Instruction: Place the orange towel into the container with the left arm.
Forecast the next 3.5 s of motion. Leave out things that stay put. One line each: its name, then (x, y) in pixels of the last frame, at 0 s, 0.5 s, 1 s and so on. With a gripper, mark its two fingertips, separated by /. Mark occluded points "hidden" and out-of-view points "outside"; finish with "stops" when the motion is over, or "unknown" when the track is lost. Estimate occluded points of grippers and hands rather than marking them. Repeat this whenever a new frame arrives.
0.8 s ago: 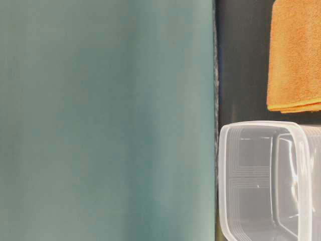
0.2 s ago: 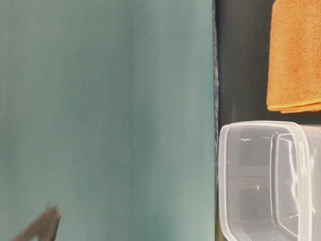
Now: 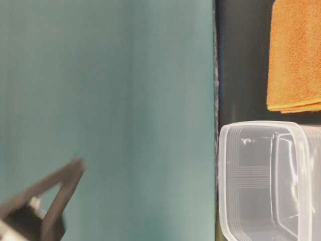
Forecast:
orange towel: (296, 55) (296, 55) (296, 55) (297, 56) (206, 86) (171, 145) (216, 186) (227, 190)
black robot gripper: (79, 159)/(84, 165) (175, 66)/(178, 73) (297, 19)/(297, 33) (320, 25)/(320, 33) (201, 70)/(201, 76) (146, 141)/(146, 147) (195, 189)/(196, 195) (207, 198)/(208, 204)

